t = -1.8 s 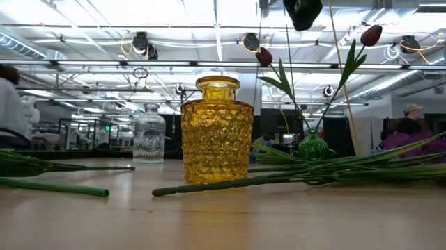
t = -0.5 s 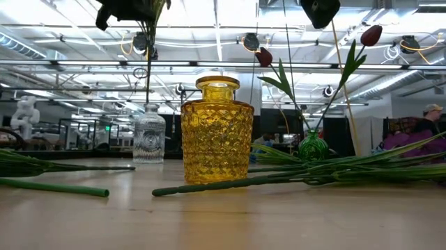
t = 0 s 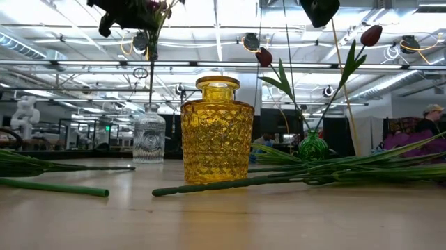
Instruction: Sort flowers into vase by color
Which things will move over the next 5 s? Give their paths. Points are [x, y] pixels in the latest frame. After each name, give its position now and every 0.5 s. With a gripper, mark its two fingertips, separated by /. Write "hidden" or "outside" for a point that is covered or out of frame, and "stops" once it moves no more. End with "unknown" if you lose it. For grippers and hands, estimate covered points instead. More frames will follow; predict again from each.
small purple flower sprig: [155, 43] [160, 61] [159, 73] [157, 85] [156, 84] stops
robot's left gripper: [156, 28]/[157, 27] [164, 44]/[165, 43] [152, 65]/[159, 62] [141, 74]/[148, 71] [135, 64]/[141, 60] [119, 36]/[123, 25] [95, 34]/[95, 20] [103, 18]/outside outside outside outside
robot's right gripper: outside outside outside outside outside outside/[286, 2] outside/[302, 16] [418, 52]/[404, 74] [443, 134]/[419, 137] [396, 138]/[375, 138] [406, 185]/[382, 177]

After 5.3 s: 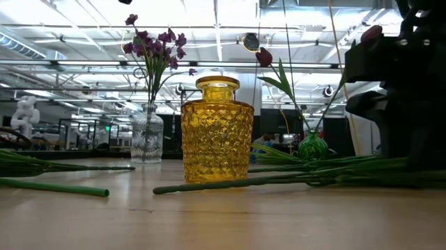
large purple flower bunch with long leaves: [344, 172] [362, 167] [334, 33] [332, 36] [329, 38] [329, 30] [330, 17] [323, 15] [328, 22] [362, 5] hidden
robot's left gripper: outside outside outside outside [320, 39]/outside [311, 60]/[353, 7] [318, 47]/[341, 16] [314, 40]/[320, 29] [265, 47]/[265, 47] outside outside
robot's right gripper: [405, 187]/[388, 181] [422, 168]/[421, 168] [429, 54]/[429, 54] [432, 55]/[432, 55] [430, 55]/[429, 55] [398, 25]/[398, 25] [400, 29]/[400, 29] [397, 40]/[393, 42] [392, 35]/[372, 46] outside outside

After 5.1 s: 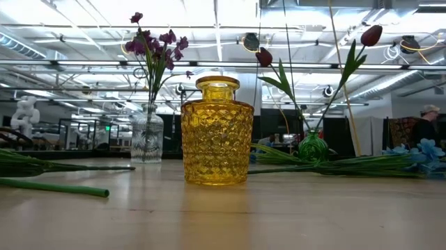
robot's right gripper: outside outside outside outside outside outside outside outside outside/[288, 0] outside outside

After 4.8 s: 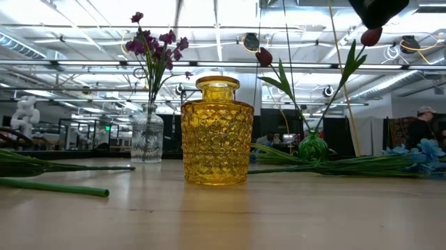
large purple flower bunch with long leaves: [180, 3] [180, 5] [180, 6] [170, 10] [153, 15] [143, 19] [145, 25] [147, 30] [145, 41] [143, 52] [141, 64]
clear glass vase: [147, 135] [147, 135] [147, 135] [147, 135] [147, 135] [147, 135] [147, 135] [147, 135] [144, 135] [141, 134] [138, 134]
robot's left gripper: outside outside outside outside outside outside [146, 0]/[146, 0] [149, 12]/[149, 12] [149, 32]/[150, 32] [147, 37]/[149, 37] [139, 51]/[144, 52]

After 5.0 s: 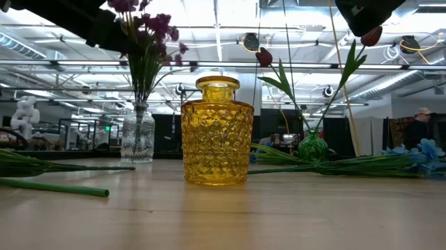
small purple flower sprig: hidden hidden hidden hidden hidden hidden hidden hidden [201, 156] [202, 153] [213, 98]
robot's left gripper: [139, 51]/[144, 52] [138, 42]/[143, 40] [134, 19]/[137, 12] [122, 6]/outside outside outside outside stops
robot's right gripper: outside outside outside outside/[321, 8] [252, 89]/[261, 95] [242, 143]/[252, 147] [240, 143]/[250, 147] [229, 163]/[240, 164] [244, 170]/[248, 169] [249, 165]/[249, 165] [262, 99]/[262, 99]

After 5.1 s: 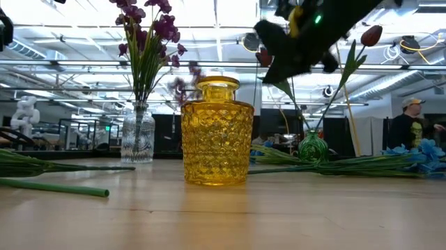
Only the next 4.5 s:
small purple flower sprig: [216, 85] [231, 51] hidden hidden hidden hidden hidden hidden hidden hidden
robot's right gripper: [267, 84]/[267, 84] [288, 31]/[288, 31] outside outside outside outside outside outside outside outside

